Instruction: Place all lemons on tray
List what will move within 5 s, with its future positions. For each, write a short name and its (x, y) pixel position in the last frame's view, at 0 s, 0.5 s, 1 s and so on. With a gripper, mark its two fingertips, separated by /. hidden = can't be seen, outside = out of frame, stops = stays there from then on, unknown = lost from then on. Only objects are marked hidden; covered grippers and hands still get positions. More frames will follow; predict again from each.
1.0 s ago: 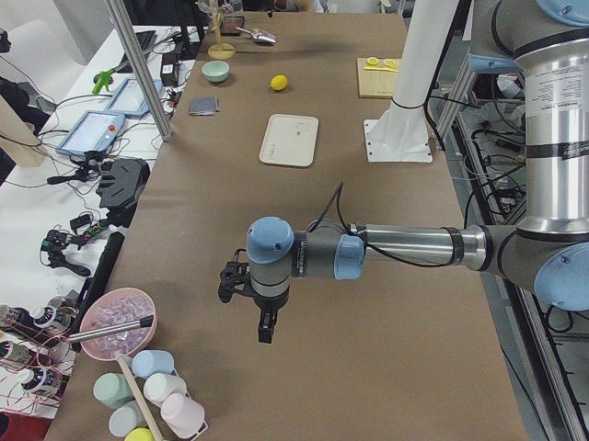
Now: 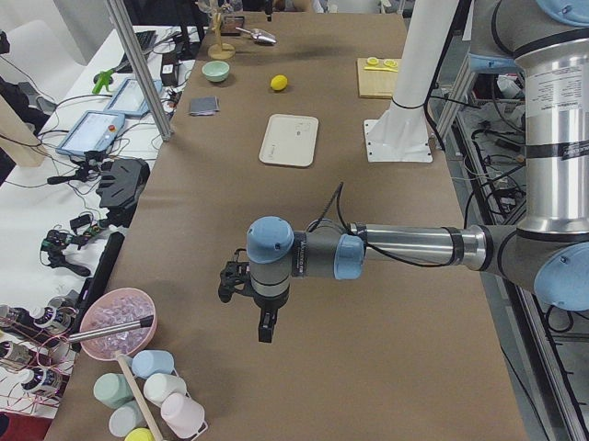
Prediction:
yellow lemon: (279, 83) (279, 83) (279, 83) (279, 83) (279, 83) (279, 83) (279, 83) (279, 84) (281, 95) (284, 106) (287, 116)
green lime: hidden hidden hidden hidden hidden hidden (264, 244) (264, 244) (264, 244) (264, 244) (266, 232)
left gripper: (265, 343)/(266, 337) (263, 340)/(264, 335) (260, 337)/(261, 331) (249, 319)/(250, 313) (244, 294)/(245, 289) (241, 267)/(242, 261) (240, 246)/(241, 240) (247, 248)/(248, 242) (252, 250)/(254, 242) (257, 252)/(259, 242) (263, 240)/(265, 230)
right gripper: (269, 21)/(269, 19) (270, 36)/(270, 34) (272, 51)/(272, 48) (272, 68)/(272, 64) (274, 77)/(274, 72) (277, 83)/(276, 77) (279, 88)/(278, 81) (279, 90)/(278, 82) (283, 100)/(281, 92) (287, 110)/(283, 102) (287, 115)/(282, 107)

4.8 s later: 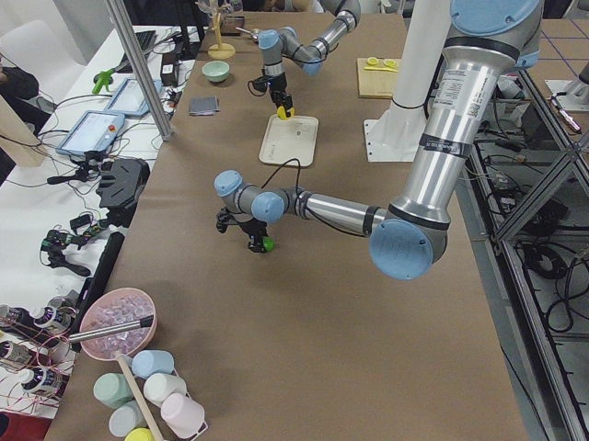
yellow lemon: (285, 113) (291, 120) (296, 126) hidden hidden hidden hidden hidden hidden hidden hidden
green lime: (264, 244) (270, 210) (276, 176) (280, 156) (283, 149) (285, 143) (286, 145) stops
left gripper: (260, 253)/(262, 243) (266, 218)/(268, 209) (272, 184)/(274, 175) (276, 163)/(278, 155) (279, 156)/(280, 148) (281, 149)/(283, 141) (280, 151)/(282, 143) (278, 153)/(279, 145) (256, 152)/(258, 146) (233, 169)/(234, 164) (237, 234)/(238, 228)
right gripper: (289, 117)/(284, 108) (285, 112)/(278, 105) (281, 107)/(272, 101) (278, 96)/(269, 91) (276, 80)/(268, 75) (274, 64)/(268, 59) (274, 48)/(270, 44) (273, 33)/(272, 30) (274, 23)/(273, 21) (275, 19)/(274, 17) (276, 19)/(275, 17)

